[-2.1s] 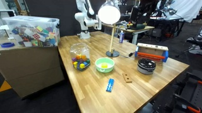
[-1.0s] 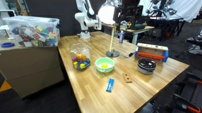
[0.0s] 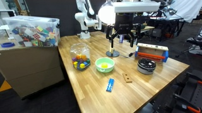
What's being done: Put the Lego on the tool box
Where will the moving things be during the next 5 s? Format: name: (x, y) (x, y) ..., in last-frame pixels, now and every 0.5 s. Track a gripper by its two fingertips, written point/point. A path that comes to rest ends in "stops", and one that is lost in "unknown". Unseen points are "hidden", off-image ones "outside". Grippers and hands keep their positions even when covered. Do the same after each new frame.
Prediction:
gripper: (130, 46)/(112, 47) (129, 46)/(112, 47) (128, 61)/(110, 62) (125, 72)/(108, 73) (125, 71)/(108, 72) (124, 79)/(108, 80) (123, 86)/(108, 87) (120, 85)/(107, 85) (118, 86)/(105, 87) (118, 86)/(105, 87) (114, 85)/(108, 85)

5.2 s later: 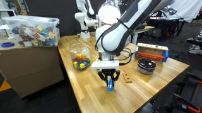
blue Lego brick: (110, 85) (112, 86) (116, 85) (129, 77) (143, 66) (147, 64) (147, 62) (141, 52) (140, 45) (140, 45) (139, 43)
gripper: (113, 85)/(108, 85) (113, 85)/(108, 85) (118, 86)/(113, 87) (133, 78)/(126, 78) (145, 67)/(139, 66) (151, 64)/(145, 63) (150, 64)/(144, 62) (142, 52)/(138, 51) (141, 45)/(138, 44) (141, 45)/(138, 44) (138, 43)/(136, 42)

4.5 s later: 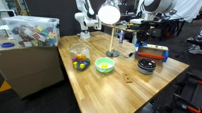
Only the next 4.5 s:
blue Lego brick: (140, 45) (139, 43) (139, 43) (142, 42) (143, 43) (145, 44) stops
gripper: (141, 45)/(138, 44) (138, 43)/(136, 42) (138, 43)/(138, 42) (141, 42)/(140, 41) (142, 43)/(142, 42) (144, 44)/(144, 43) (145, 44)/(144, 44) (145, 44)/(145, 42) (146, 41)/(145, 39) (156, 45)/(153, 43)

